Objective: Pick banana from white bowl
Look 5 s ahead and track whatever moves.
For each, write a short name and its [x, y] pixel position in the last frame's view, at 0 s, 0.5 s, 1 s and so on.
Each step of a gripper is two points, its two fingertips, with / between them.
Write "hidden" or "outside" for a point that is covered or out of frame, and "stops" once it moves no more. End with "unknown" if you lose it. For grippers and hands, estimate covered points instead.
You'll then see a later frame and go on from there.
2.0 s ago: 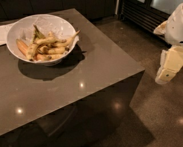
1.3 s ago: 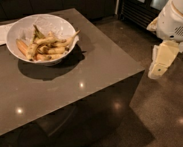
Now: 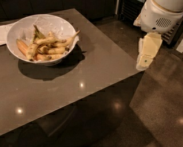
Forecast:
robot gripper: [141, 68]/[136, 25] [132, 58]/[128, 16] [124, 49]/[120, 9] [117, 42]/[113, 2] [110, 36]/[105, 0] [103, 34]/[96, 0] [93, 32]/[84, 0] [85, 33]/[76, 0] [79, 31]/[68, 0] [71, 29]/[58, 1] [65, 30]/[49, 5]

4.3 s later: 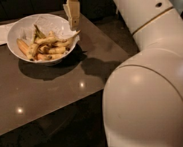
robot gripper: [73, 29]/[60, 0] [67, 30]/[52, 4] [60, 30]/[44, 8] [54, 30]/[39, 13] [53, 33]/[41, 19] [53, 36]/[41, 21] [52, 38]/[39, 23] [50, 40]/[37, 26] [48, 43]/[36, 29] [46, 46]/[36, 32] [46, 48]/[36, 35]

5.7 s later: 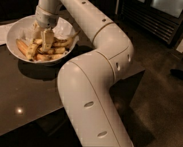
spotted yellow banana: [41, 44] [41, 44] [41, 44] [41, 44] [41, 44] [40, 40] [41, 36] [42, 37] [46, 38] [49, 39] [52, 41]
robot gripper: [45, 50]/[36, 38] [47, 51]/[38, 39] [49, 52]/[42, 40] [47, 47]/[43, 40] [47, 47]/[43, 40] [45, 42]/[42, 35] [46, 39]/[43, 32] [47, 39]/[44, 32] [52, 42]/[49, 34] [55, 42]/[52, 34] [59, 44]/[56, 36]

